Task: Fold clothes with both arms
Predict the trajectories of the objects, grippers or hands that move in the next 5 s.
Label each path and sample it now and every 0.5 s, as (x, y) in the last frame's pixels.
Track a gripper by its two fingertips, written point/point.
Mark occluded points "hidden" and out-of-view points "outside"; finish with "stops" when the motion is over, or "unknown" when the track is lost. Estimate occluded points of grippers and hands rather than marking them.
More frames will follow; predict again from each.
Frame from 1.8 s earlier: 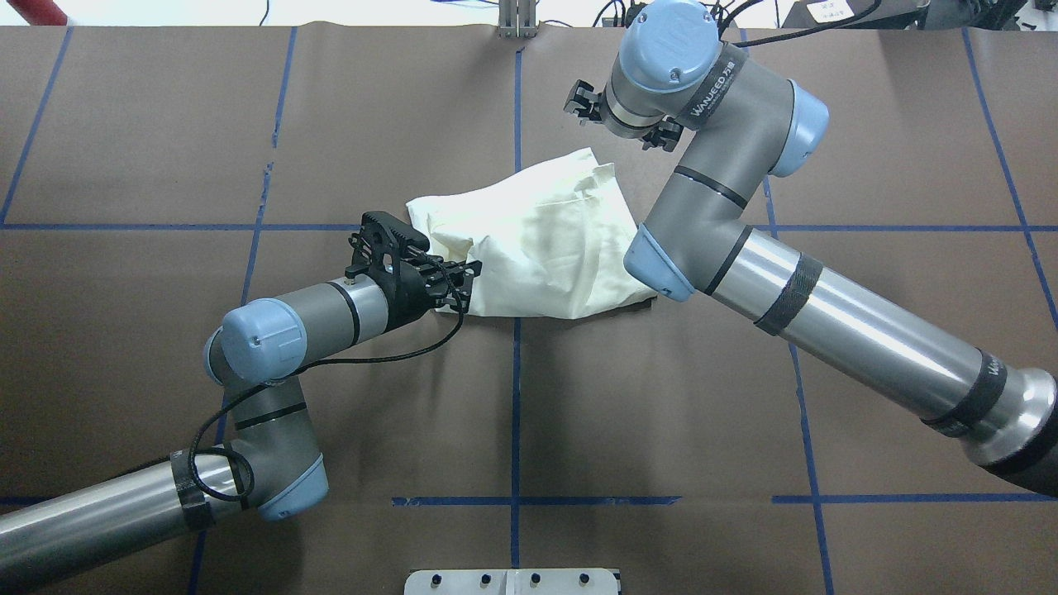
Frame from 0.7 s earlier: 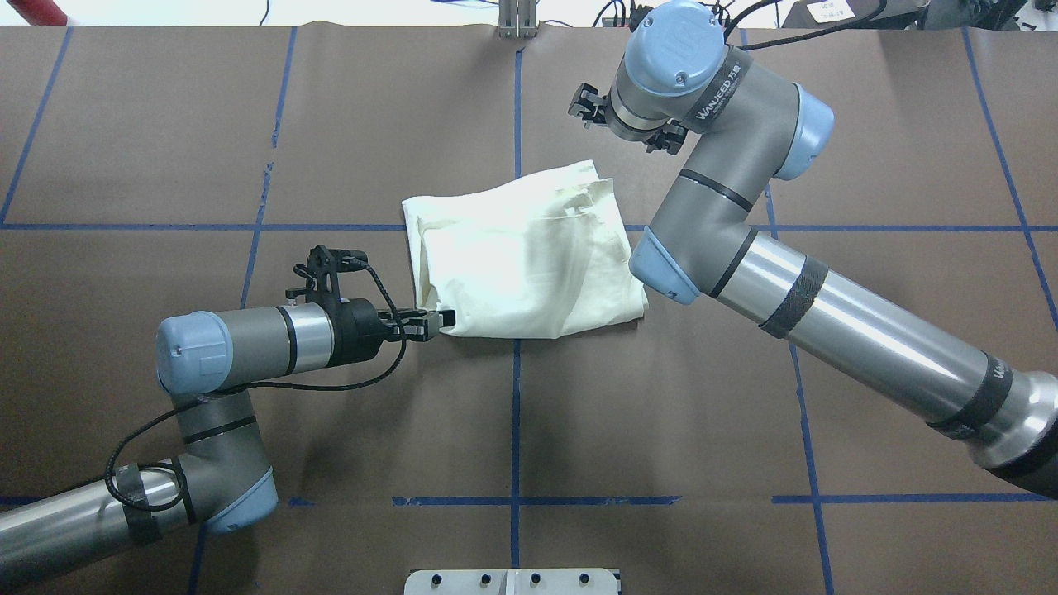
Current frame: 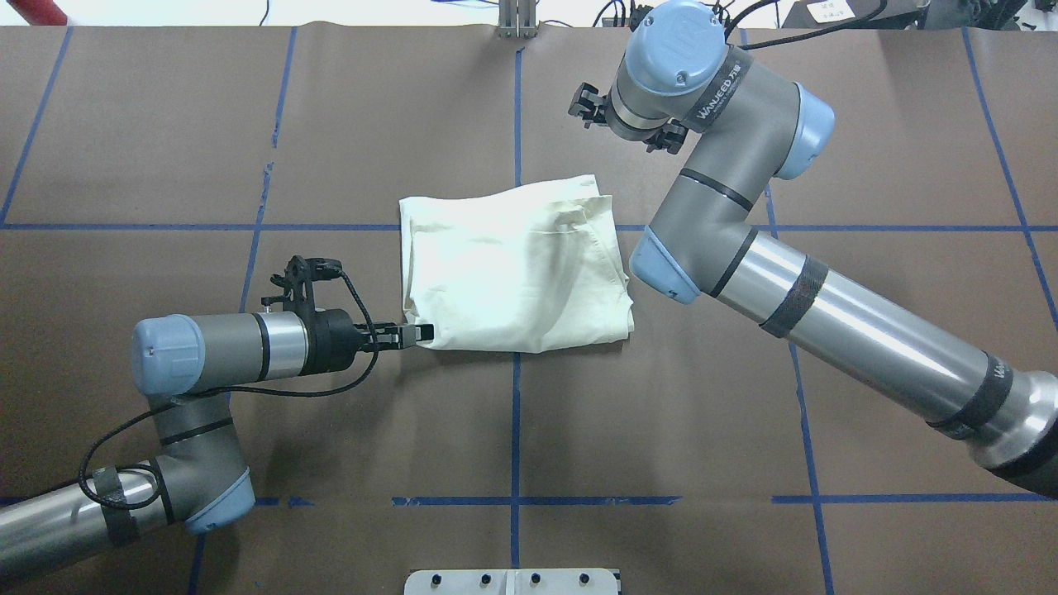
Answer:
robot's left gripper: (433, 331)/(434, 331) (423, 335)/(424, 335) (420, 334)/(421, 334) (396, 318)/(418, 316) (397, 292)/(433, 285) (430, 278)/(469, 264) (424, 298)/(464, 285) (423, 316)/(463, 304) (427, 309)/(468, 297) (403, 263)/(453, 250) (287, 207)/(350, 213)
robot's right gripper: (591, 123)/(647, 145) (590, 123)/(646, 145) (590, 123)/(647, 145) (587, 122)/(644, 144) (586, 121)/(643, 143) (587, 120)/(644, 142) (588, 120)/(645, 142) (588, 120)/(645, 142) (589, 119)/(647, 140) (620, 110)/(681, 124) (714, 91)/(783, 88)

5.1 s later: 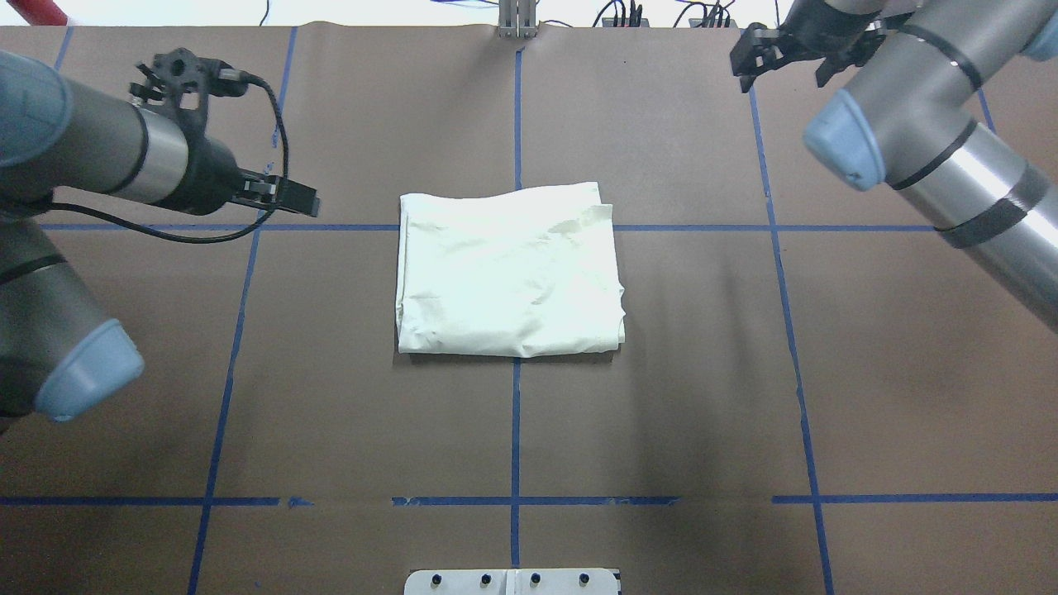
robot's left gripper: (244, 195)/(308, 207) outside/(56, 180) outside outside outside outside outside outside stops
robot's right gripper: (752, 87)/(822, 81) (937, 103)/(1005, 86) outside outside outside outside outside outside stops

